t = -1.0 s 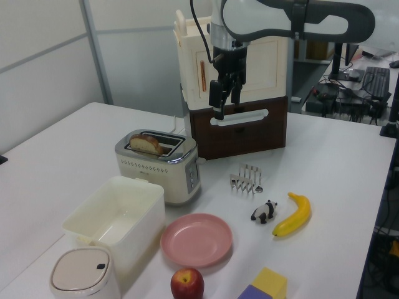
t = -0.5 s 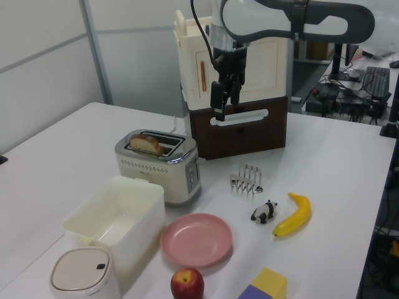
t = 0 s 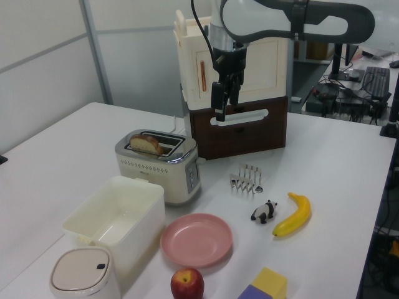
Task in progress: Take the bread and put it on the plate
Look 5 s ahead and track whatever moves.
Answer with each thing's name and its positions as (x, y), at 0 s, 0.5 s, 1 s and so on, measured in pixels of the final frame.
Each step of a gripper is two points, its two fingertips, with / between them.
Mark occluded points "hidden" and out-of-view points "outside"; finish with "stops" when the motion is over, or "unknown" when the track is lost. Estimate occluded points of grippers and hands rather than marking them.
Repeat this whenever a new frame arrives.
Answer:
slice of bread: (148, 156) (148, 156) (148, 156) (148, 156) (148, 156) (148, 156) (148, 156) (149, 155) (149, 154) (148, 139) (149, 121)
gripper: (233, 105)/(220, 120) (195, 107)/(182, 123) (177, 122)/(165, 139) (167, 124)/(156, 143) (162, 129)/(152, 149) (162, 131)/(151, 151) (159, 135)/(150, 155) (158, 136)/(152, 147) (155, 141)/(154, 144) (153, 126)/(152, 128) (152, 109)/(151, 111)

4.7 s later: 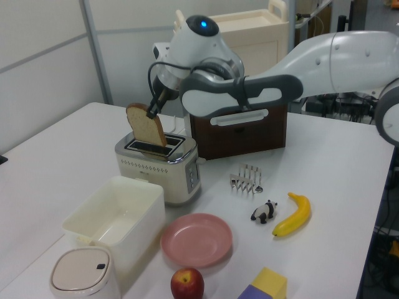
slice of bread: (146, 126) (153, 117) (174, 117) (193, 142) (203, 172) (212, 191) (211, 197) (208, 204) (204, 225) (198, 245) (198, 245)
gripper: (151, 114)/(150, 116) (158, 103)/(157, 105) (177, 100)/(176, 102) (194, 124)/(192, 126) (199, 156)/(198, 159) (209, 175)/(208, 177) (203, 182)/(203, 185) (203, 184)/(202, 187) (204, 175)/(200, 195) (203, 170)/(198, 195) (208, 133)/(196, 157)

